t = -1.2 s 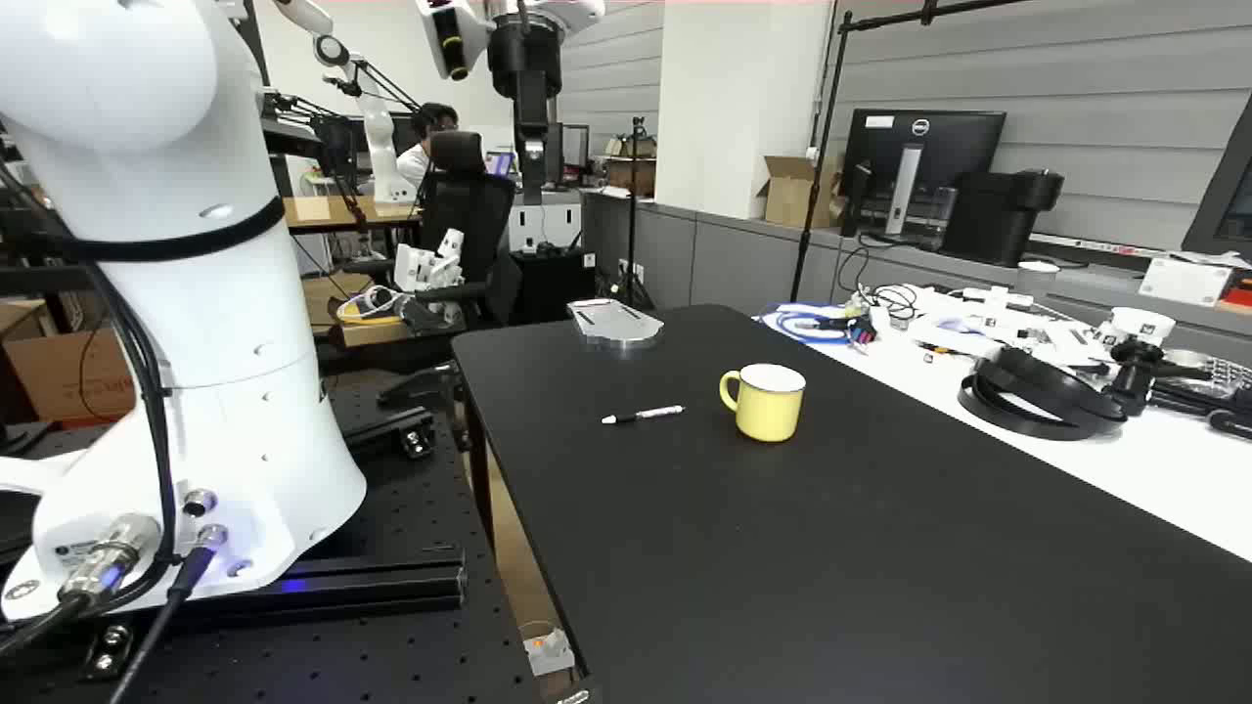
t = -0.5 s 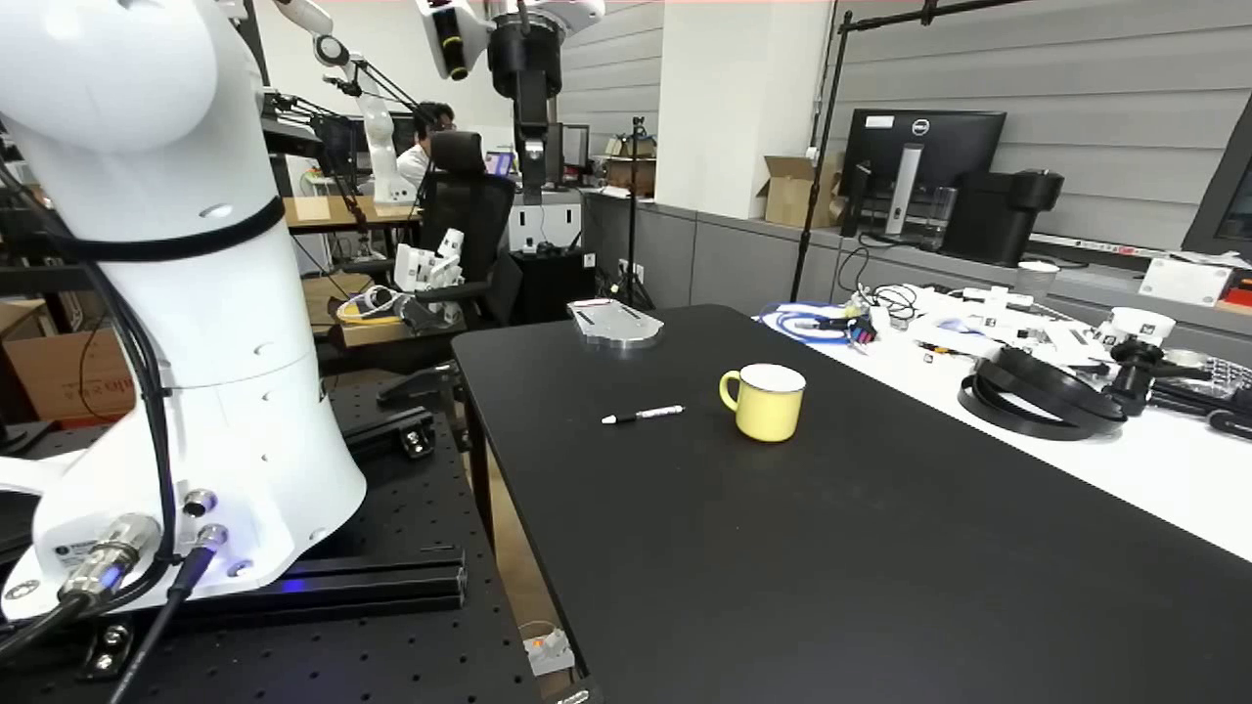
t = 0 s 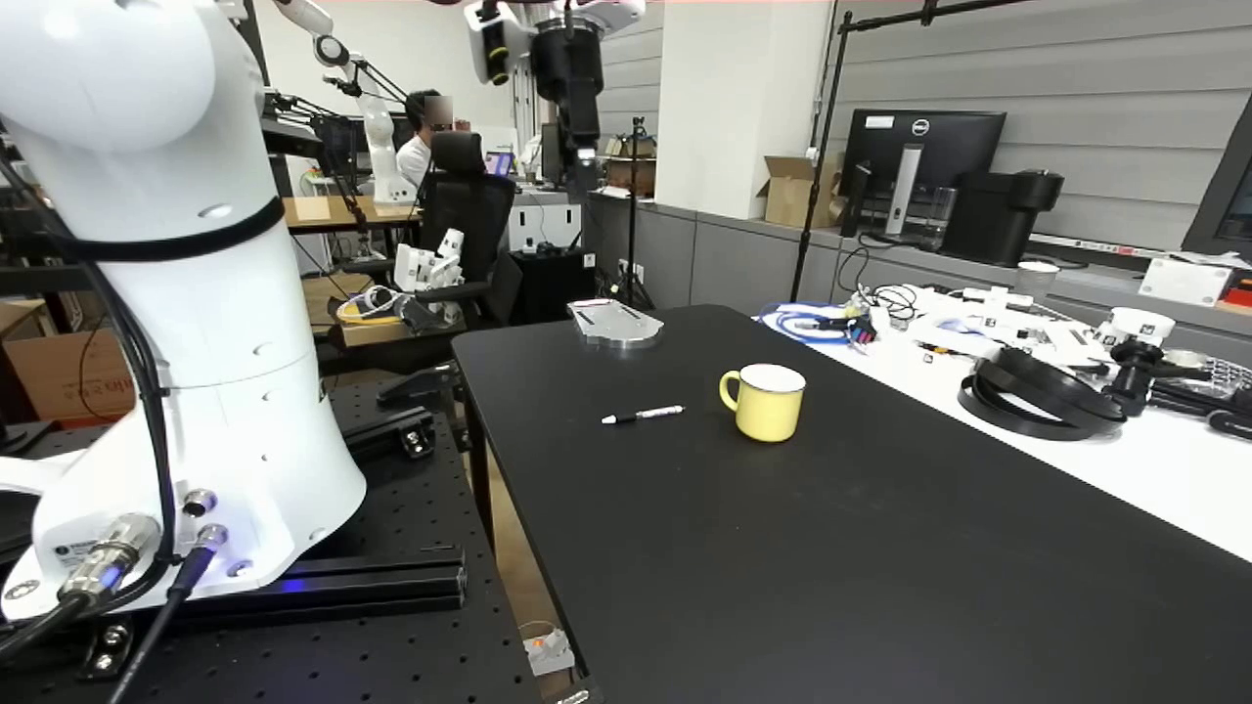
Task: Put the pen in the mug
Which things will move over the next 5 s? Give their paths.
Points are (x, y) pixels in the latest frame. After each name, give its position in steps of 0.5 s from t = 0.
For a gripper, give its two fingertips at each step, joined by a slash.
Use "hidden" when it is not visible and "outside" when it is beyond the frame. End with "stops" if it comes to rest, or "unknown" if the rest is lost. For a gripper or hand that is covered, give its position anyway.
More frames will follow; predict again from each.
black and white marker pen: (644, 415) (644, 415) (644, 415) (644, 415) (644, 415) (644, 415) (644, 415) (648, 414) (653, 413) (659, 411) (682, 384)
gripper: (593, 190)/(582, 202) (690, 241)/(671, 233) (668, 316)/(646, 298) (661, 358)/(641, 340) (655, 378)/(636, 359) (657, 380)/(637, 362) (665, 412)/(646, 390) (663, 420)/(649, 404) (665, 418)/(660, 413) (680, 414)/(674, 409) (687, 384)/(682, 380)

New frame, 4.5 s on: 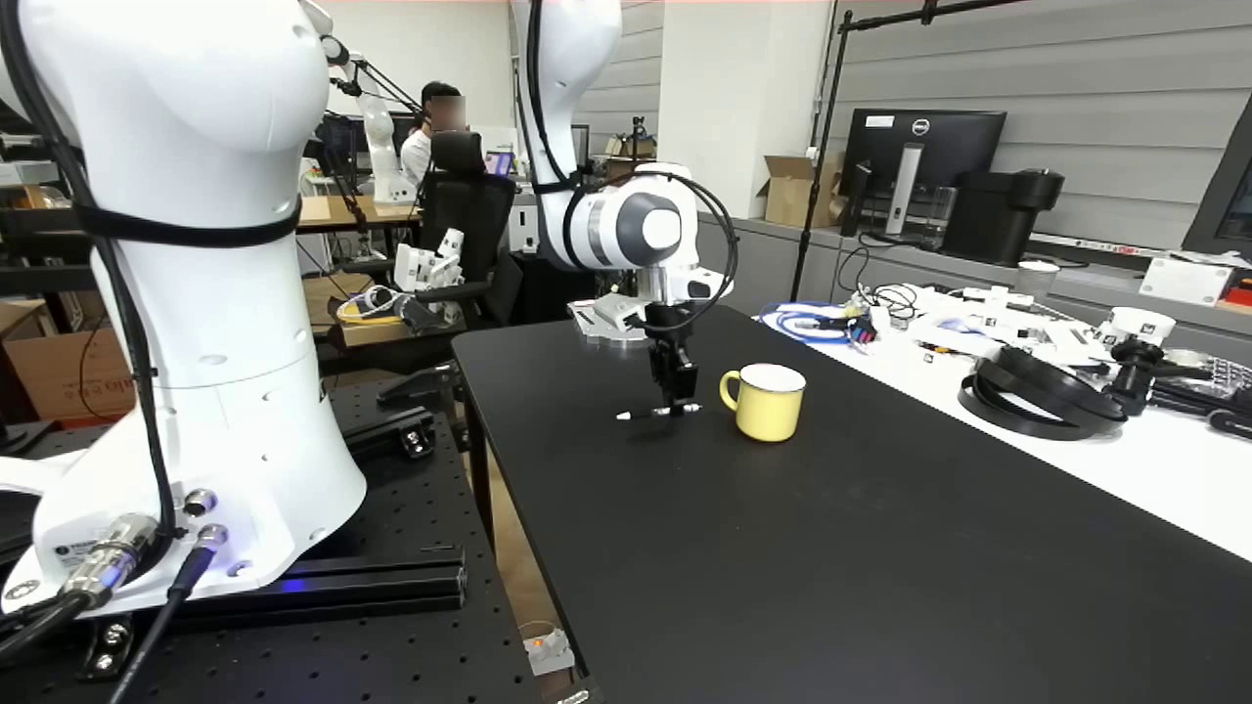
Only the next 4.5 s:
black and white marker pen: (657, 413) (680, 386) (703, 360) (732, 335) (773, 328) (796, 340) (812, 345) (816, 345) (806, 361) (802, 374)
gripper: (679, 415)/(674, 410) (686, 386)/(681, 382) (709, 356)/(703, 353) (759, 332)/(752, 330) (801, 317)/(795, 315) (823, 330)/(818, 328) (835, 334)/(831, 331) (838, 328)/(834, 325) (829, 347)/(826, 344) (820, 359)/(817, 356)

